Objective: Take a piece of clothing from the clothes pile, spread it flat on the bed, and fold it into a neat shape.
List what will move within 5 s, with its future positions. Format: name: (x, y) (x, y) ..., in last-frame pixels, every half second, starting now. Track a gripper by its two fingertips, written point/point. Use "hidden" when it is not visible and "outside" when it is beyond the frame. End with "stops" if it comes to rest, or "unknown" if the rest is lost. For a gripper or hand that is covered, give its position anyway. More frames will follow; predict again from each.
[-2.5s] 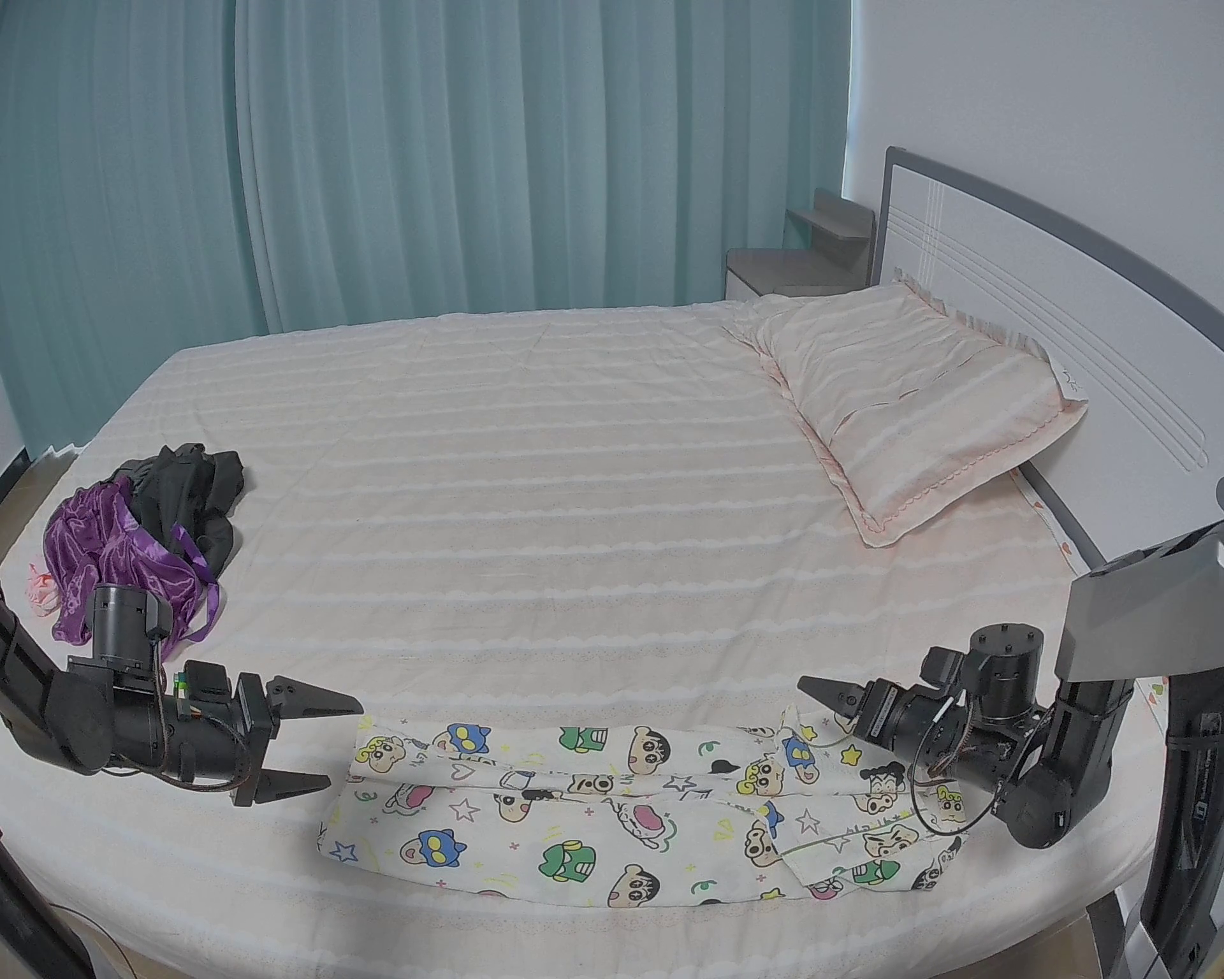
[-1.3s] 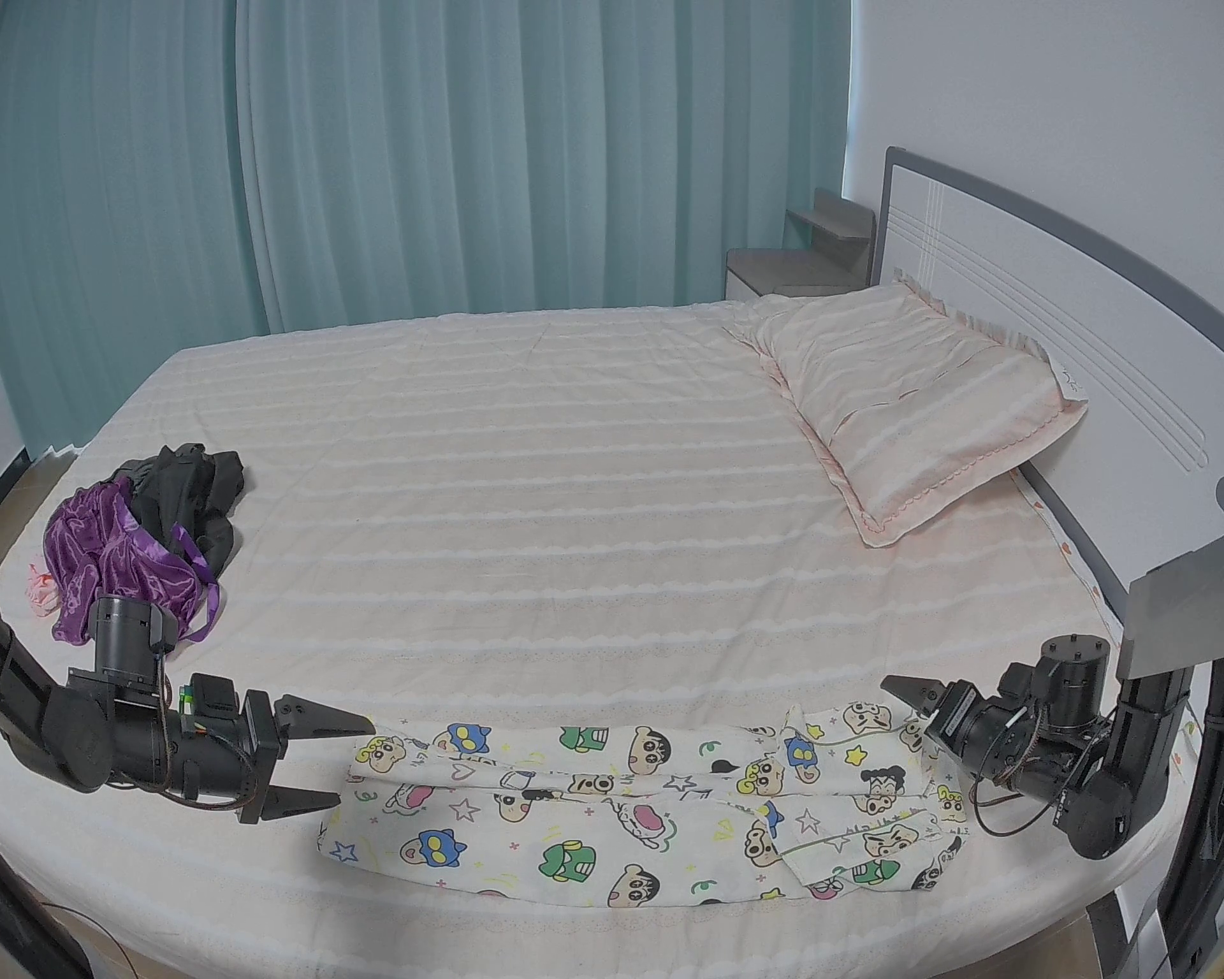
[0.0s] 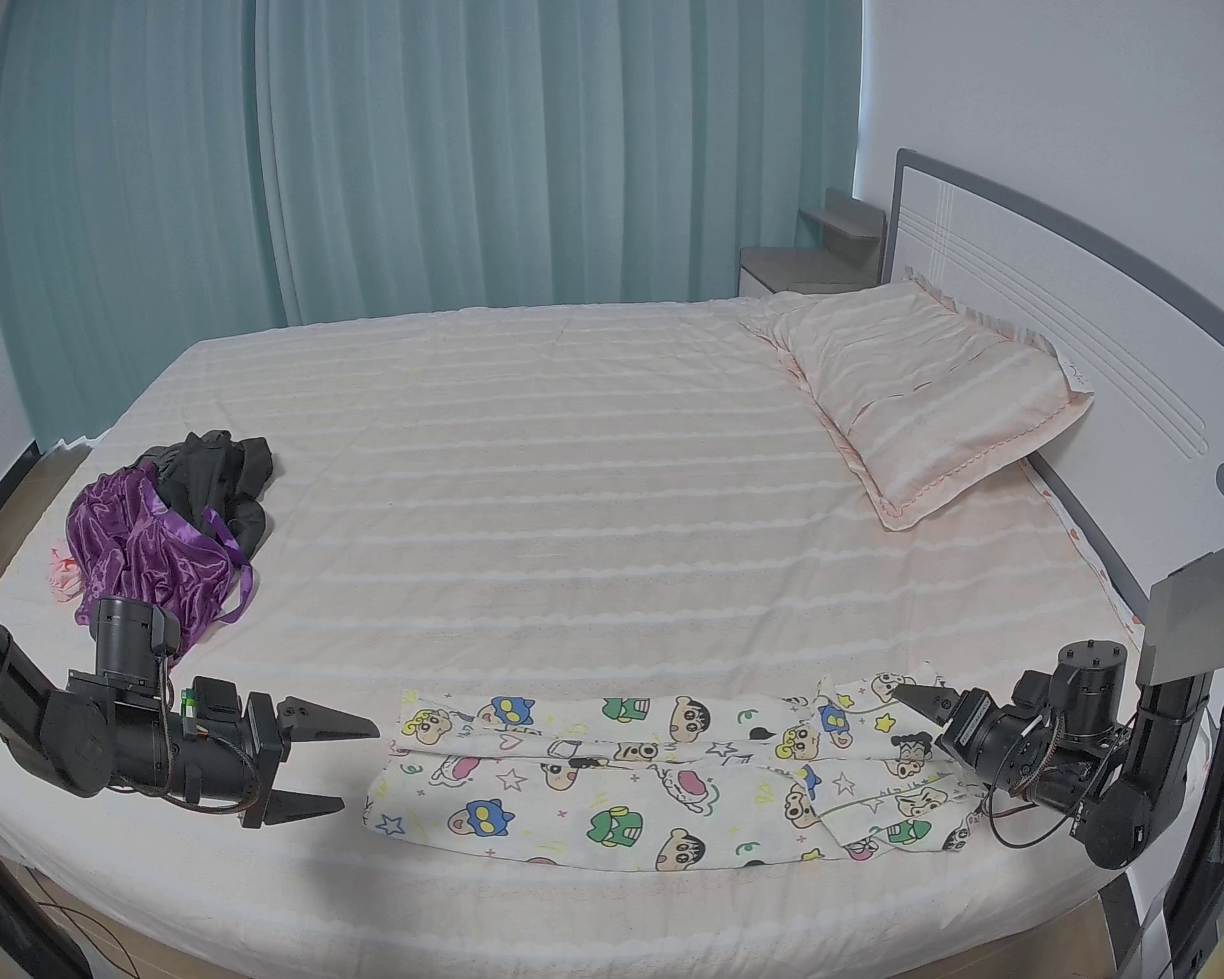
white cartoon-print shirt: (675, 778) (737, 780) (750, 786) stops
robot's left gripper: (342, 802)/(375, 732) (345, 776)/(384, 712) (434, 729)/(496, 677) (489, 722)/(556, 680) (496, 726)/(565, 691) (525, 723)/(528, 722) (504, 762)/(507, 762) (485, 783)/(494, 784) (453, 774)/(525, 752) (449, 737)/(515, 705) (473, 755)/(543, 730)

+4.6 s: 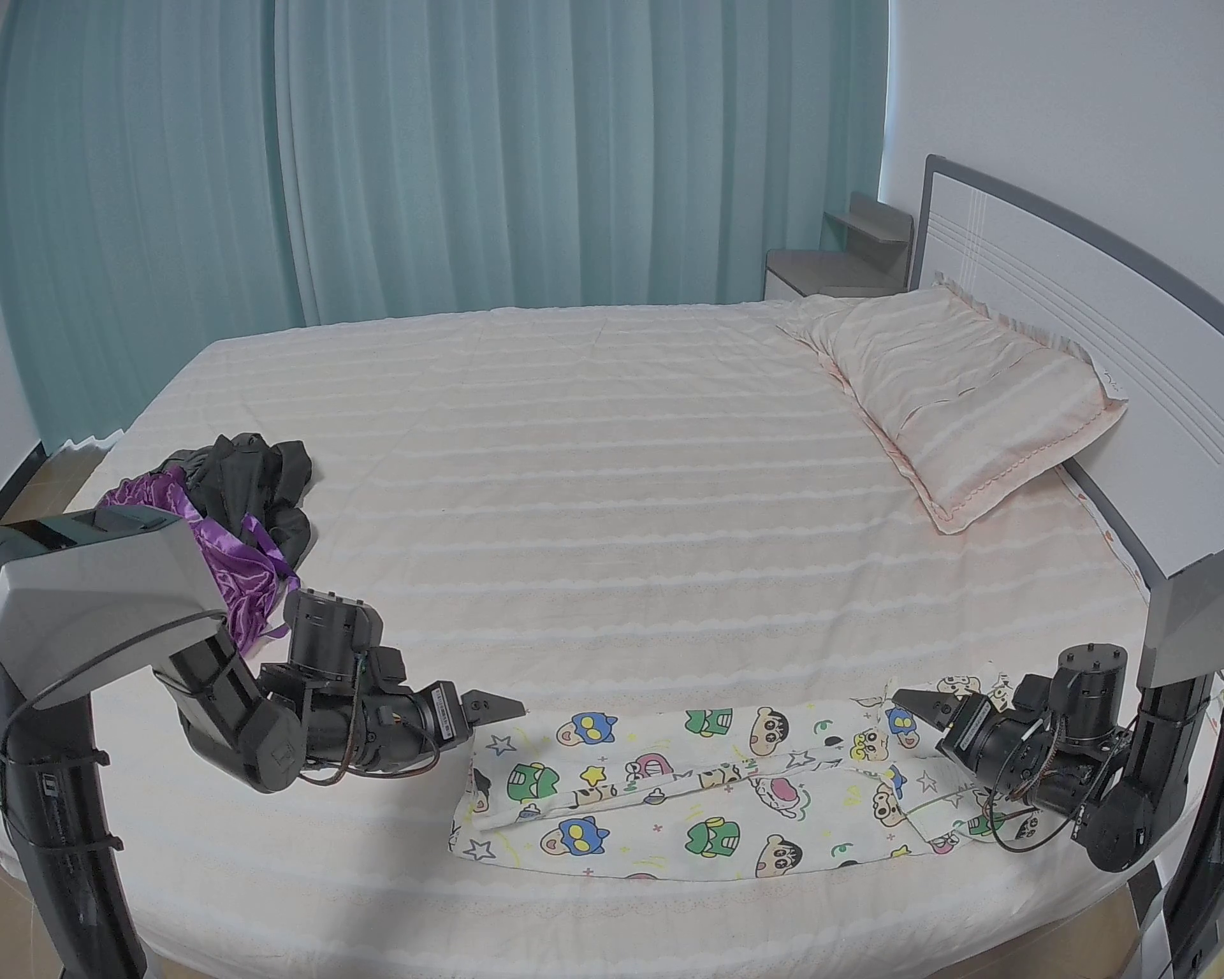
robot's left gripper: (454, 741)/(520, 710) (472, 753)/(544, 729) (479, 755)/(545, 737) (504, 736)/(508, 734) (505, 735)/(509, 734) (476, 742)/(530, 726) (457, 758)/(535, 732) (481, 813)/(563, 789) (475, 841)/(559, 822) (477, 825)/(561, 805) (475, 826)/(558, 806)

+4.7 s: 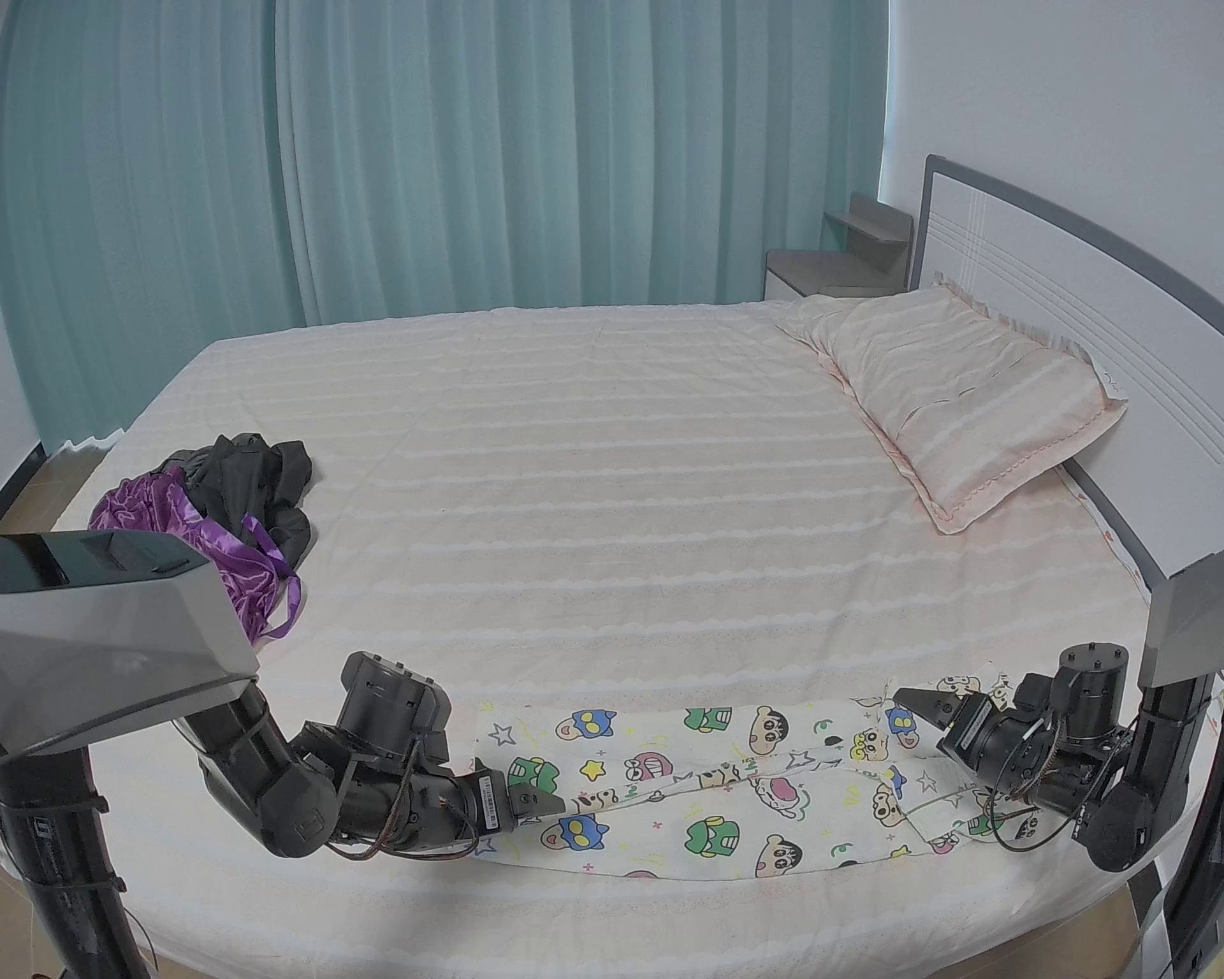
robot's left gripper: (476, 826)/(560, 806) (471, 824)/(555, 807) (478, 797)/(561, 775) (463, 815)/(551, 794) (475, 790)/(562, 767) (473, 795)/(559, 777) (483, 790)/(564, 772) (515, 772)/(519, 771) (503, 784)/(511, 782) (462, 793)/(549, 753) (523, 822)/(613, 765)

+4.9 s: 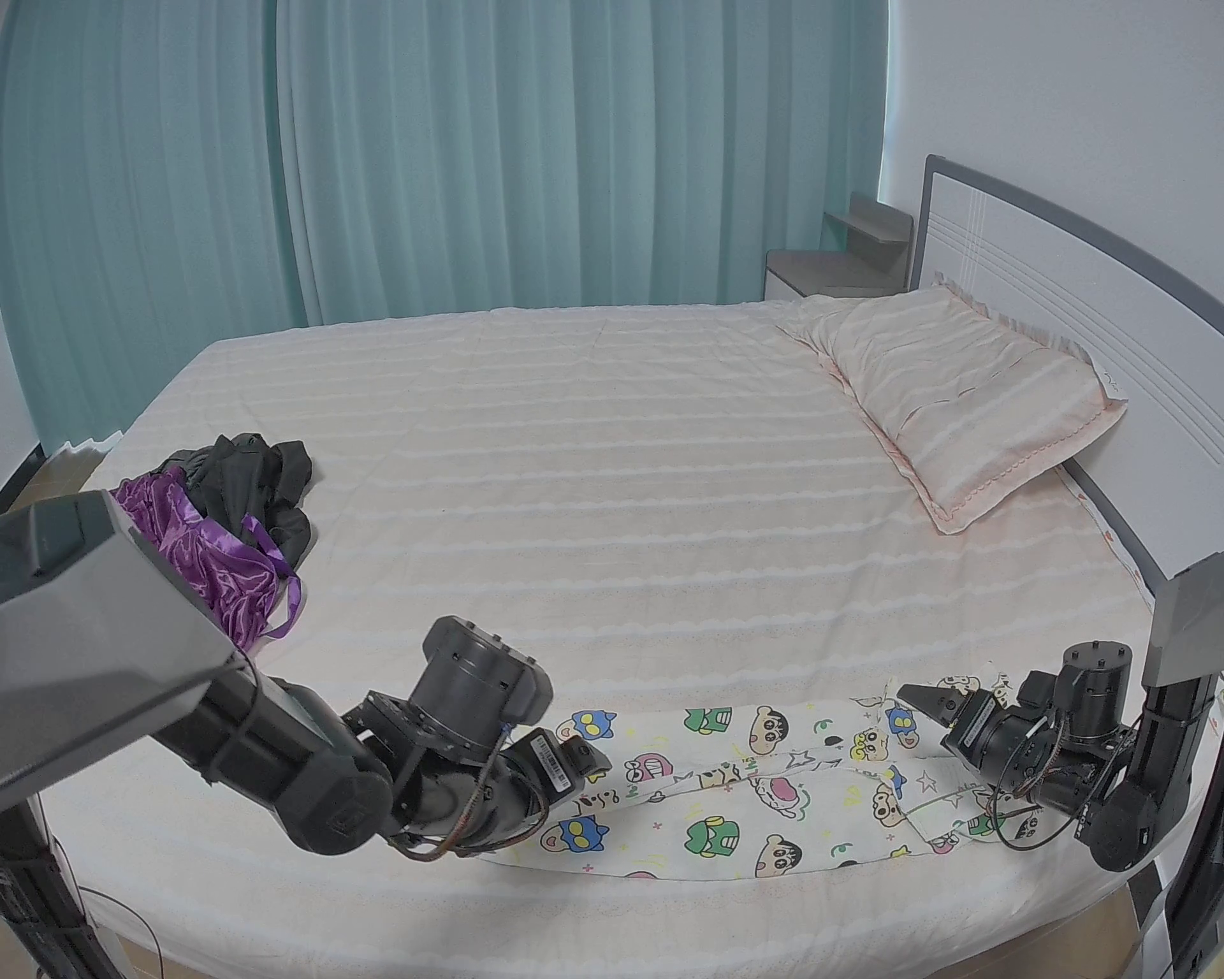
robot's left gripper: (510, 822)/(600, 765) (539, 846)/(628, 794) (541, 829)/(624, 777) (557, 792)/(560, 789) (555, 770)/(559, 768) (553, 758)/(557, 756) (552, 756)/(556, 754) (542, 746)/(546, 743) (534, 678)/(538, 676) (542, 607)/(545, 605) (535, 634)/(553, 625)
robot's right gripper: (904, 692)/(946, 739) (904, 692)/(946, 739) (905, 692)/(946, 739) (910, 683)/(952, 731) (937, 674)/(982, 728) (936, 725)/(979, 782) (953, 700)/(992, 757) (978, 714)/(980, 717) (992, 689)/(994, 692) (992, 653)/(994, 655) (990, 650)/(992, 653)

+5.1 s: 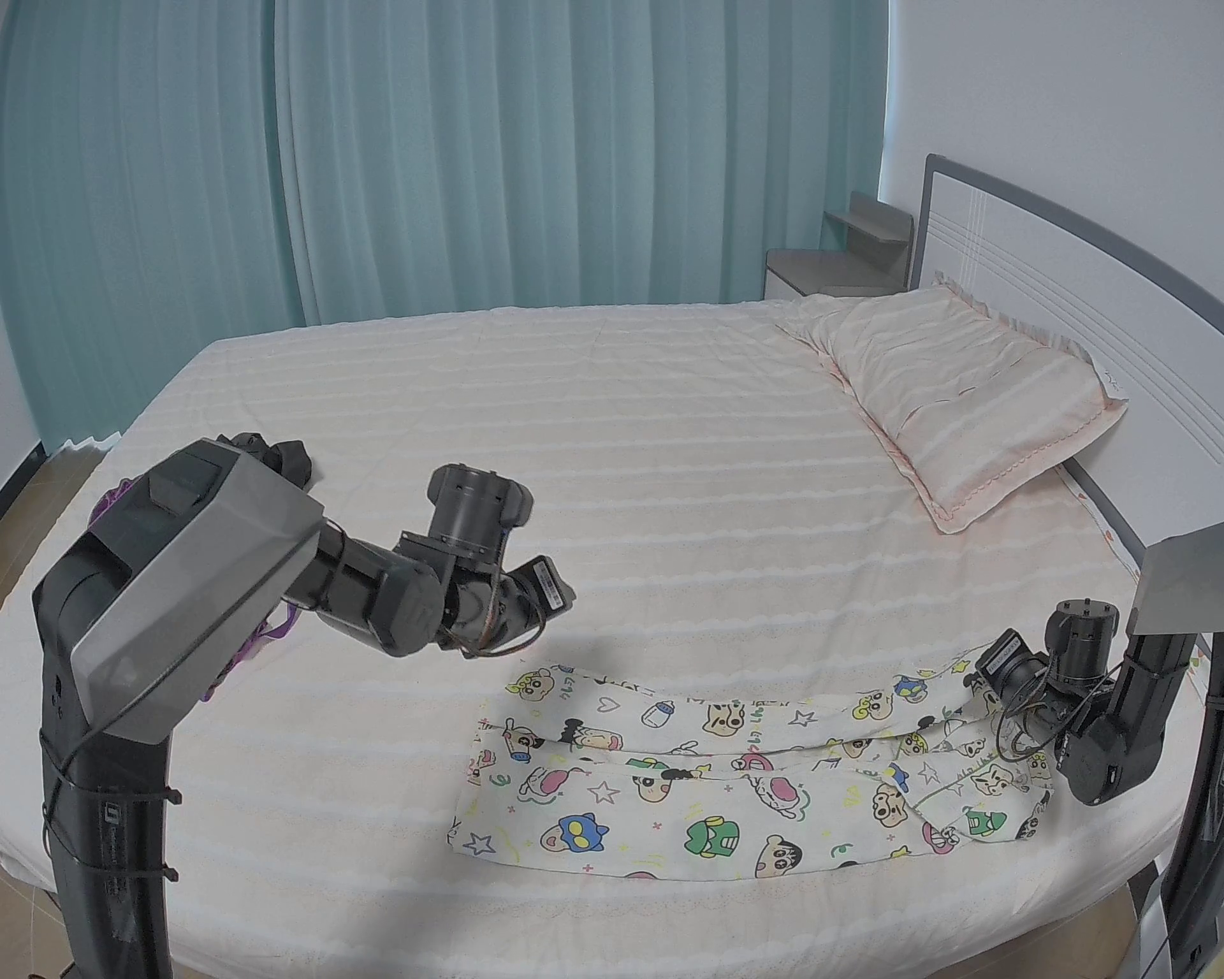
white cartoon-print shirt: (750, 773) (750, 773) (748, 771) (745, 766) (742, 761) (739, 748) (736, 730) (740, 747) (744, 764) (748, 780) (748, 780)
robot's left gripper: (517, 623)/(567, 596) (506, 656)/(583, 640) (507, 666)/(580, 656) (527, 673)/(565, 668) (531, 643)/(534, 643) (530, 579)/(533, 578) (527, 565)/(530, 565) (513, 631)/(517, 630) (507, 697)/(511, 697) (498, 740)/(502, 741) (447, 758)/(532, 764)
robot's right gripper: (988, 655)/(990, 658) (983, 670)/(985, 672) (979, 676)/(981, 679) (979, 675)/(980, 678) (980, 667)/(981, 670) (982, 628)/(983, 631) (981, 597)/(983, 600) (986, 638)/(988, 641) (994, 679)/(996, 681) (990, 735)/(992, 737) (979, 715)/(1024, 760)

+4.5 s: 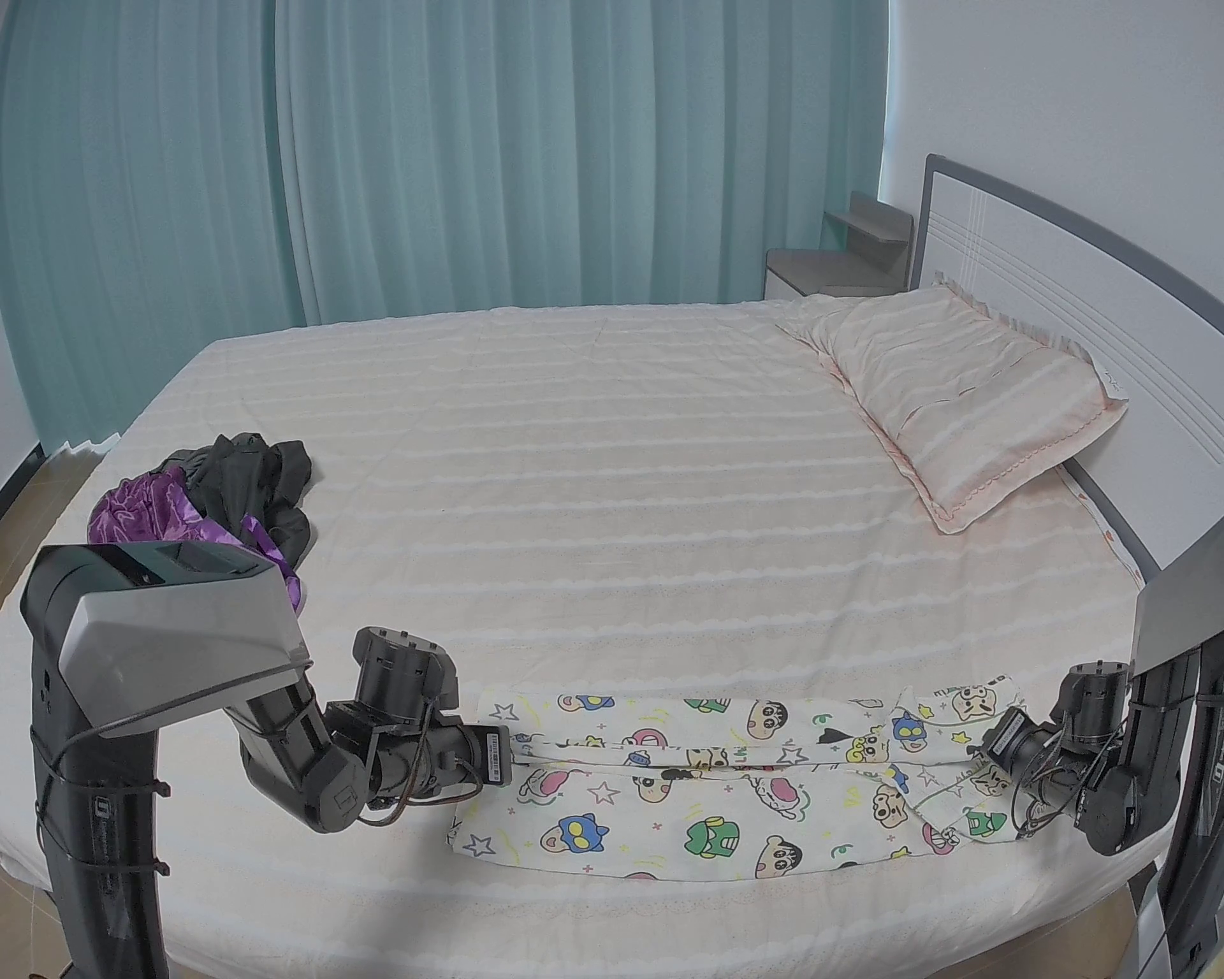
white cartoon-print shirt: (748, 780) (748, 780) (748, 780) (748, 780) (748, 780) (747, 780) (734, 779) (684, 774) (583, 766) (522, 761) (604, 763)
robot's left gripper: (498, 740)/(502, 741) (447, 758)/(532, 764) (432, 766)/(518, 756) (453, 771)/(537, 761) (470, 770)/(555, 765) (491, 769)/(528, 768) (497, 752)/(502, 751) (434, 726)/(440, 725) (287, 682)/(291, 680) (286, 646)/(291, 644) (504, 610)/(511, 608)
robot's right gripper: (990, 735)/(992, 737) (979, 715)/(1024, 760) (1023, 671)/(1051, 735) (1034, 653)/(1055, 721) (1038, 644)/(1058, 713) (1037, 644)/(1057, 713) (1035, 649)/(1054, 718) stops

